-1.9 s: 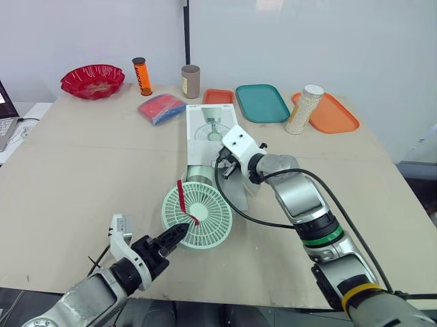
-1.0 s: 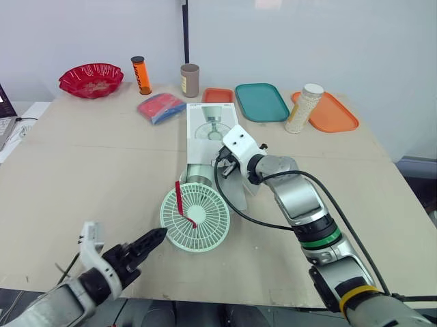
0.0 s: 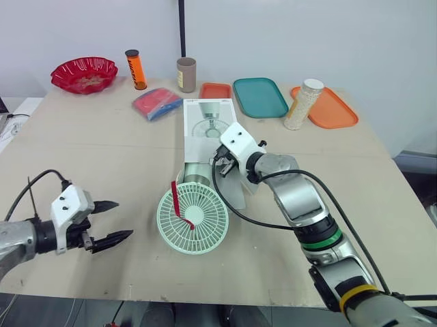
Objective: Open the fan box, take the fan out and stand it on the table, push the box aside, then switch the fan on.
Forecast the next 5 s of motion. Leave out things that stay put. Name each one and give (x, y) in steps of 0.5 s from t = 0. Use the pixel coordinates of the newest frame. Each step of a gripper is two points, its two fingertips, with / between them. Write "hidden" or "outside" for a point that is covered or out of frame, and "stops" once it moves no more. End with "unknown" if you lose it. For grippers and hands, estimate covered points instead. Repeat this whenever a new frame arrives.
left gripper: (119, 204)/(133, 231) (130, 198)/(142, 225) (140, 196)/(147, 226) (143, 196)/(148, 227) (145, 188)/(147, 221) (151, 181)/(148, 214) (172, 179)/(166, 207) (184, 188)/(173, 210) (188, 186)/(178, 202) (191, 190)/(181, 201) (187, 183)/(175, 200)
right gripper: (218, 151)/(216, 155) (222, 132)/(217, 139) (253, 149)/(247, 180) (262, 173)/(263, 216) (262, 181)/(263, 224) (262, 184)/(260, 226) (259, 185)/(257, 227) (258, 184)/(256, 226) (258, 183)/(255, 226) (255, 183)/(253, 225) (264, 168)/(259, 209)

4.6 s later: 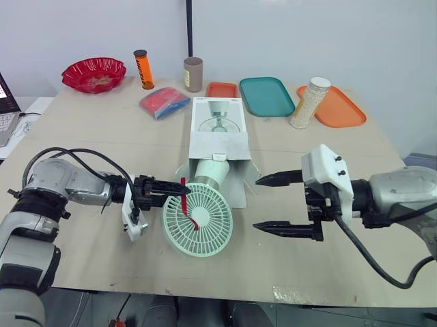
mint green desk fan: (200, 210) (197, 206) (194, 203) (151, 176) (117, 152) (116, 143) (115, 133) (117, 127) (124, 127) (129, 125) (129, 126)
left gripper: (191, 191)/(182, 202) (186, 181)/(174, 200) (181, 170)/(166, 198) (127, 157)/(131, 179) (84, 146)/(104, 162) (87, 140)/(106, 154) (90, 134)/(108, 145) (97, 130)/(114, 140) (108, 131)/(124, 140) (113, 128)/(130, 136) (112, 128)/(129, 136)
right gripper: (255, 183)/(253, 225) (266, 165)/(260, 205) (278, 146)/(268, 185) (259, 146)/(249, 183) (243, 145)/(232, 183) (237, 147)/(226, 184) (231, 148)/(220, 185) (227, 142)/(214, 176) (226, 125)/(206, 154) (225, 122)/(205, 149) (224, 122)/(204, 150)

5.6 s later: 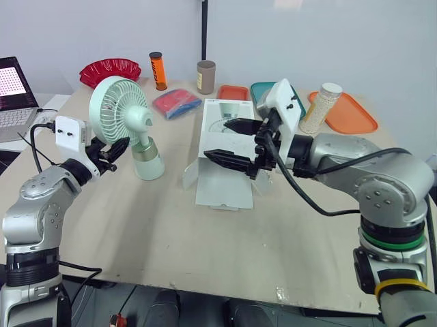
mint green desk fan: (128, 126) (124, 127) (121, 128) (117, 128) (115, 129) (114, 129) (113, 129) (114, 129) (114, 129) stops
white cardboard fan box: (226, 146) (224, 146) (222, 146) (221, 146) (219, 146) (218, 146) (218, 146) (236, 159) (254, 172) (285, 185) (338, 199)
left gripper: (111, 129)/(130, 138) (115, 140)/(142, 151) (106, 159)/(131, 172) (97, 177)/(120, 193) (97, 190)/(118, 208) (136, 177)/(154, 200) (175, 163)/(189, 193) (182, 166)/(195, 196) (189, 168)/(201, 199) (196, 172)/(206, 204) (201, 177)/(209, 211)
right gripper: (223, 124)/(203, 153) (222, 125)/(203, 155) (228, 133)/(209, 162) (235, 141)/(215, 170) (240, 148)/(222, 175) (244, 150)/(230, 170) (249, 153)/(239, 166) (270, 162)/(263, 171) (292, 170)/(288, 177) (327, 187)/(324, 191) (381, 213)/(378, 218)

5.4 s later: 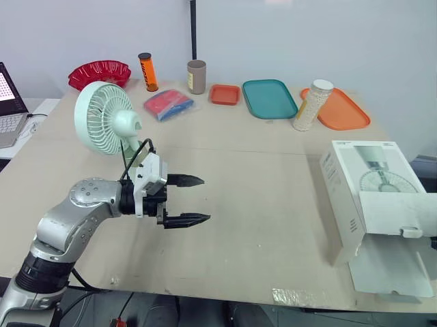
white cardboard fan box: (380, 210) (387, 209) (390, 208) (387, 205) stops
left gripper: (205, 182)/(211, 217) (219, 175)/(222, 211) (225, 173)/(228, 210) (226, 176)/(229, 212) (218, 182)/(223, 217) (178, 200)/(193, 230) (112, 198)/(138, 216) (83, 172)/(114, 183) (83, 142)/(115, 149) (88, 140)/(114, 145) (91, 137)/(115, 142)
right gripper: (424, 235)/(421, 240) (432, 233)/(429, 237) (433, 230)/(428, 236) outside (408, 150)/(375, 181) (331, 155)/(310, 190) (274, 164)/(259, 199) (264, 167)/(249, 199) (255, 165)/(240, 198) (254, 166)/(237, 199) (252, 166)/(234, 199)

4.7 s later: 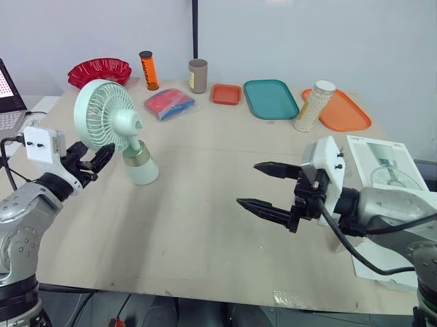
mint green desk fan: (117, 130) (118, 130) (118, 129) (124, 129) (148, 129) (174, 135) (187, 138) (189, 139) (190, 140) stops
left gripper: (89, 140)/(114, 144) (92, 135)/(115, 140) (95, 131)/(116, 137) (103, 127)/(122, 134) (128, 128)/(147, 135) (156, 134)/(174, 142) (169, 137)/(187, 145) (171, 138)/(189, 146) stops
right gripper: (253, 166)/(236, 200) (251, 166)/(232, 198) (248, 166)/(228, 197) (246, 164)/(224, 195) (242, 156)/(220, 186) (232, 151)/(208, 175) (222, 149)/(198, 169) (215, 147)/(195, 165) (210, 144)/(195, 158) (206, 146)/(196, 156) (204, 147)/(197, 155)

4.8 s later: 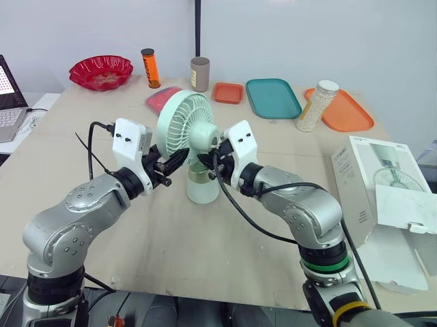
mint green desk fan: (190, 142) (190, 143) (189, 143) (194, 147) (206, 160) (209, 175) (214, 183) stops
left gripper: (172, 140)/(190, 148) (170, 139)/(190, 149) (158, 137)/(188, 153) (139, 153)/(164, 172) (143, 166)/(162, 190) (154, 177)/(168, 205) (167, 194)/(177, 223) (183, 201)/(191, 225) (197, 208)/(201, 217) (203, 212)/(205, 215) (203, 214)/(204, 217)
right gripper: (204, 147)/(197, 155) (204, 147)/(197, 155) (204, 148)/(197, 156) (208, 152)/(201, 160) (218, 165)/(214, 174) (221, 179)/(216, 189) (225, 187)/(221, 197) stops

